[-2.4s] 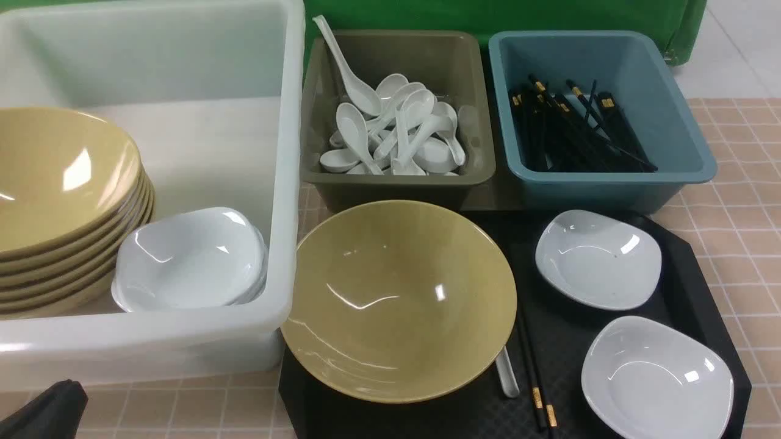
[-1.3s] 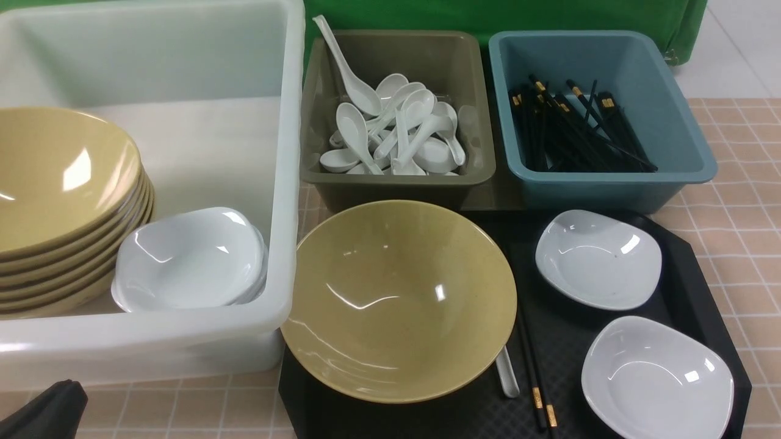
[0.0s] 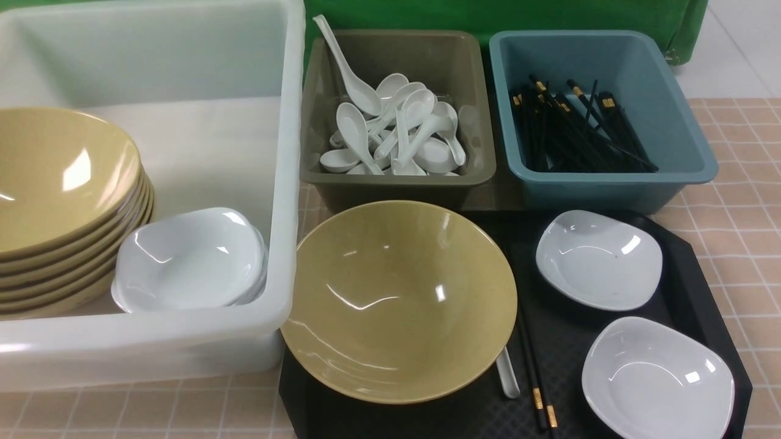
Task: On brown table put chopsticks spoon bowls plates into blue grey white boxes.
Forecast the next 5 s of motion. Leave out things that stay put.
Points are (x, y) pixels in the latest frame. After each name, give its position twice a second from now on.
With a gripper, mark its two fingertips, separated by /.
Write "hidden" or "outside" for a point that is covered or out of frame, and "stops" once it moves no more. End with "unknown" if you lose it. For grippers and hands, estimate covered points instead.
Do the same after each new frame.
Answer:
large yellow bowl: (398, 301) (398, 301) (398, 301) (407, 302) (433, 304) (441, 305) (457, 309) (305, 113) (55, 130) (14, 159) (20, 166)
robot's left gripper: outside outside (371, 196)/(372, 196) (457, 297)/(457, 297) (560, 304)/(572, 308) (376, 202)/(418, 229) (381, 250)/(393, 258) (268, 26)/(270, 27) outside outside outside/(0, 174)
robot's right gripper: outside outside (728, 366)/(732, 363) (727, 350)/(732, 348) (727, 347)/(732, 344) (727, 347)/(732, 344) (727, 346)/(732, 343) (726, 345)/(733, 341) (725, 345)/(733, 341) (725, 345)/(734, 342) (715, 359)/(726, 355)

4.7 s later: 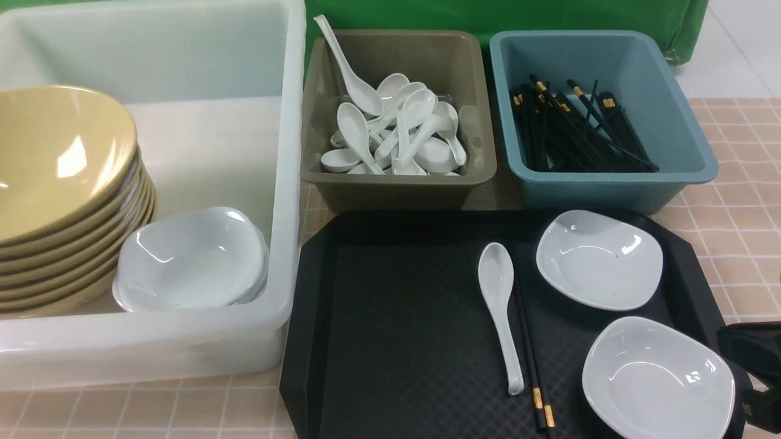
small white dish: (658, 379) (658, 379) (650, 379) (589, 368) (445, 329) (302, 290) (187, 259) stops
small white dish: (599, 260) (599, 260) (599, 260) (599, 260) (599, 260) (599, 260) (597, 262) (588, 275) (586, 278) (591, 272) (315, 161)
robot's left gripper: outside (103, 211)/(124, 204) (76, 220)/(76, 220) (40, 267)/(40, 267) (25, 262)/(25, 262) (27, 263)/(28, 264) (25, 261)/(25, 262) (25, 262)/(25, 262) (23, 265)/(24, 265) (13, 260)/(14, 261) (13, 260)/(13, 260)
robot's right gripper: (724, 346)/(734, 341) (694, 371)/(719, 361) (641, 347)/(683, 324) (651, 297)/(658, 294) (308, 70)/(315, 69) (236, 193)/(266, 172) (556, 261)/(591, 233) (563, 293)/(568, 291) (609, 251)/(645, 241) (619, 265)/(630, 262) (361, 134)/(366, 131)

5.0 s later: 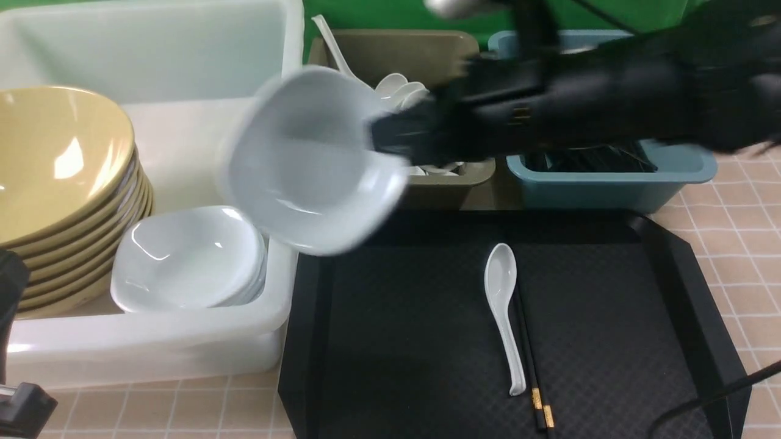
small white dish: (315, 161) (195, 243) (185, 252) stops
white soup spoon: (503, 312) (503, 312) (502, 312) (506, 302) (500, 283) (405, 107) (356, 138) (350, 145) stops
black chopstick with gold band: (524, 334) (524, 334) (524, 334) (524, 334) (524, 334) (524, 334) (524, 334) (524, 334) (514, 333) (484, 337) (446, 351)
robot's right gripper: (361, 134)/(366, 131) (246, 169)/(275, 142) (521, 262)/(558, 238) (461, 299)/(493, 284) (456, 277)/(469, 269) (367, 20)/(383, 13) (478, 101)/(511, 83) (518, 326)/(540, 308) (514, 362)/(536, 347) (522, 340)/(529, 332) (516, 333)/(519, 330)

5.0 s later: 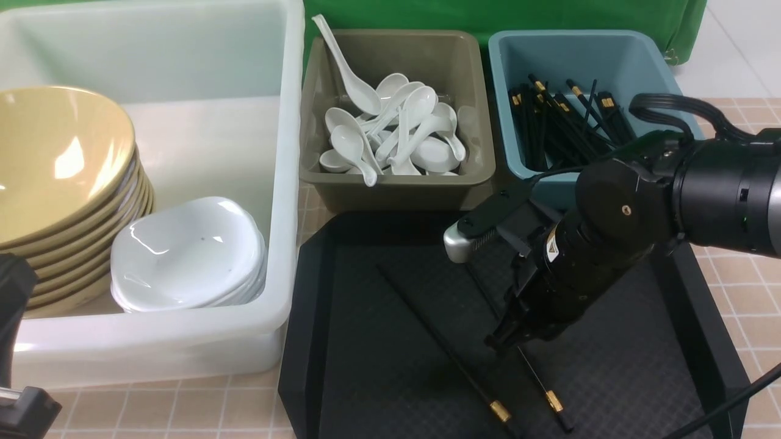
black chopstick with gold band: (447, 350) (432, 361) (462, 310) (499, 246) (534, 183) (564, 128) stops
black chopstick with gold band: (517, 345) (517, 345) (517, 345) (517, 345) (517, 345) (518, 328) (531, 200) (588, 81) (575, 119) (571, 129) (571, 129)
robot's right gripper: (520, 330)/(522, 328) (452, 399)/(473, 376) (451, 387)/(455, 381) (554, 63)/(561, 60) (564, 180)/(597, 169) (517, 365)/(540, 345) (508, 183)/(513, 178) (591, 67)/(615, 60) outside (766, 345)/(770, 342) outside

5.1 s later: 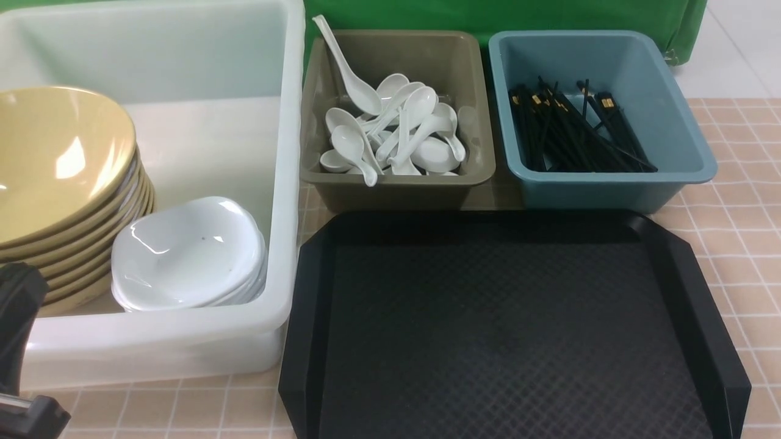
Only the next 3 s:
robot's left gripper: (32, 274)/(33, 274) (33, 275)/(34, 275) (33, 278)/(34, 278) (70, 392)/(70, 392) stops

